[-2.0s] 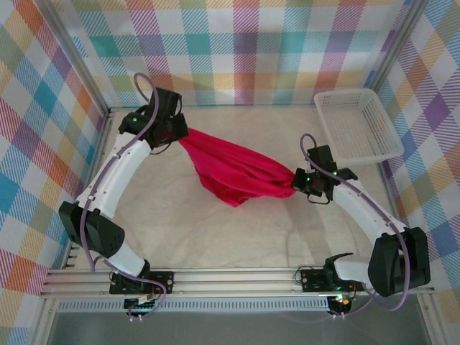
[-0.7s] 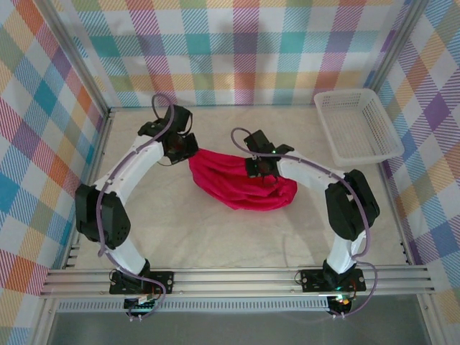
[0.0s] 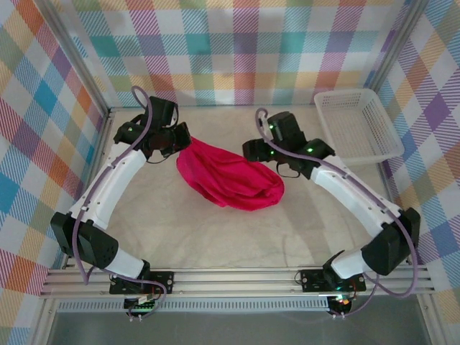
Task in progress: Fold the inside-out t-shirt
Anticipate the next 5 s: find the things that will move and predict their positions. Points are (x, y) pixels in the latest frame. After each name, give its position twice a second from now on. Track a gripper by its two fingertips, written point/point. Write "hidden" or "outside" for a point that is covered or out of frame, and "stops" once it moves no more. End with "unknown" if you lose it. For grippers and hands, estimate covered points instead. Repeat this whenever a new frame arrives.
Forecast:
red t-shirt: (229, 176) (228, 176) (230, 174) (238, 172) (241, 179) (241, 180) (241, 180) (240, 179) (237, 176) stops
robot's left gripper: (186, 141)/(186, 141) (187, 142)/(187, 142) (185, 140)/(185, 140) (193, 141)/(193, 140) (190, 159)/(203, 155) (217, 174)/(230, 170) (230, 170)/(232, 170) (234, 143)/(234, 143) (204, 118)/(204, 118) (211, 131)/(211, 131) (207, 127)/(207, 127)
robot's right gripper: (247, 149)/(265, 145) (232, 169)/(247, 164) (252, 145)/(252, 145) (268, 143)/(276, 144) (255, 164)/(267, 166) (261, 188)/(271, 189) (263, 189)/(273, 190) (269, 196)/(269, 196) (276, 190)/(276, 190) (240, 178)/(253, 181) (218, 170)/(226, 173)

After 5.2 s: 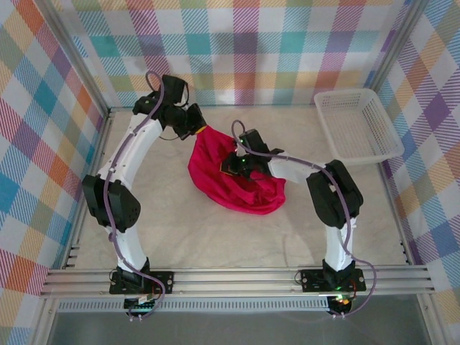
red t-shirt: (233, 175) (241, 178) (248, 181) (256, 184) (245, 143) (237, 138) (246, 165) (246, 165) (246, 165) (243, 163) (239, 161)
robot's left gripper: (203, 127)/(203, 127) (187, 126)/(200, 115) (192, 163)/(203, 155) (213, 175)/(213, 175) (158, 89)/(158, 89) (167, 157)/(175, 150) (173, 166)/(183, 158) (177, 176)/(187, 170) (179, 187)/(193, 185) (155, 186)/(163, 183) (157, 181)/(157, 181)
robot's right gripper: (221, 169)/(221, 169) (271, 126)/(271, 126) (301, 163)/(302, 163) (302, 159)/(303, 159) (320, 107)/(321, 107) (316, 137)/(317, 137) (325, 161)/(326, 162) (323, 161)/(323, 162) (321, 162)/(322, 162) (330, 162)/(330, 163) (328, 161)/(329, 162)

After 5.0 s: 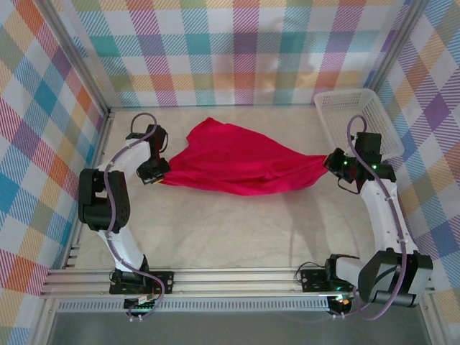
red t-shirt: (239, 161) (254, 134) (244, 135) (252, 172) (263, 175) (263, 175) (263, 175) (263, 175) (256, 151) (246, 110) (237, 111)
robot's left gripper: (156, 181)/(156, 181) (132, 109)/(132, 109) (115, 89)/(115, 89) (155, 152)/(159, 148) (154, 159)/(165, 151) (183, 156)/(192, 153) (184, 157)/(192, 156) (181, 156)/(185, 155) (183, 153)/(183, 153) (128, 80)/(128, 80) (130, 79)/(130, 79)
robot's right gripper: (328, 161)/(329, 162) (352, 114)/(353, 114) (362, 91)/(362, 92) (336, 141)/(336, 141) (338, 139)/(338, 140) (335, 143)/(335, 143) (335, 142)/(335, 143) (334, 141)/(335, 142) (335, 137)/(336, 138) (368, 91)/(369, 92) (339, 100)/(340, 100)

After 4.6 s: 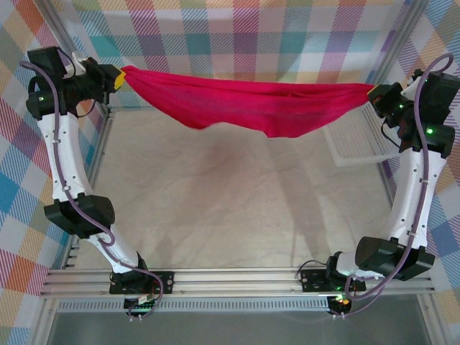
red t-shirt: (244, 102) (236, 113) (228, 124) (218, 138) (224, 101) (224, 159) (217, 164) stops
robot's left gripper: (123, 74)/(123, 74) (134, 82)/(134, 82) (99, 79)/(99, 79) (110, 81)/(110, 81) (123, 76)/(123, 76) (148, 181)/(148, 181) (131, 189)/(137, 182) (194, 167)/(204, 164) (255, 187)/(265, 188) (259, 180)/(266, 180) (257, 176)/(257, 176)
robot's right gripper: (372, 92)/(373, 93) (324, 101)/(324, 101) (338, 103)/(338, 103) (332, 97)/(333, 97) (331, 70)/(331, 70) (304, 173)/(304, 174) (309, 163)/(309, 163) (307, 149)/(317, 159) (307, 165)/(317, 176) (304, 170)/(313, 181) (296, 177)/(305, 187)

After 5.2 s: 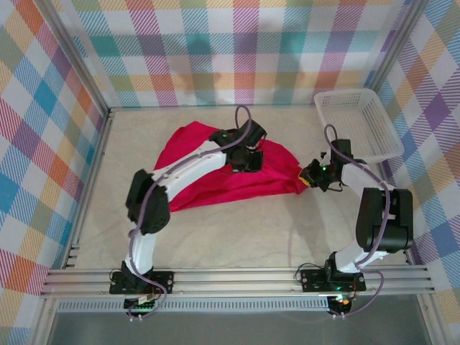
robot's left gripper: (254, 168)/(254, 168) (243, 174)/(243, 174) (248, 183)/(248, 183) (250, 179)/(251, 179) (248, 179)/(249, 179) (247, 173)/(248, 172) (244, 170)/(245, 170) (243, 172)/(244, 172) (248, 168)/(250, 168) stops
robot's right gripper: (300, 177)/(302, 179) (309, 180)/(309, 180) (305, 176)/(308, 178) (296, 175)/(304, 179) (267, 186)/(280, 189) (277, 168)/(278, 168) (264, 178)/(281, 178) (276, 174)/(277, 174) (284, 150)/(285, 150) (277, 162)/(280, 163) (267, 170)/(275, 175)

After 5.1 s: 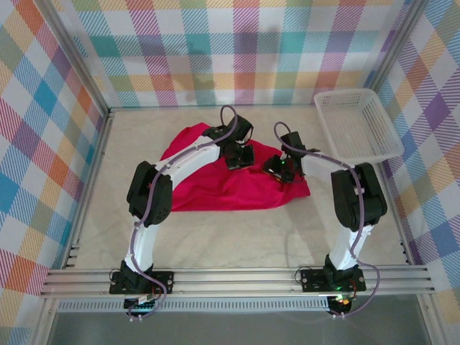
robot's left gripper: (249, 165)/(249, 164) (243, 157)/(243, 157) (245, 172)/(245, 172) (238, 172)/(245, 169) (227, 170)/(233, 167) (239, 174)/(243, 172) (244, 180)/(252, 176) (251, 179)/(251, 179) (248, 171)/(248, 171) (252, 159)/(252, 159) (250, 167)/(250, 167)
robot's right gripper: (265, 171)/(273, 176) (274, 169)/(275, 169) (275, 197)/(280, 199) (261, 183)/(265, 184) (259, 175)/(266, 178) (260, 171)/(260, 171) (256, 173)/(256, 173) (256, 176)/(257, 176) (266, 177)/(266, 177) (266, 171)/(275, 174) (257, 181)/(260, 182)

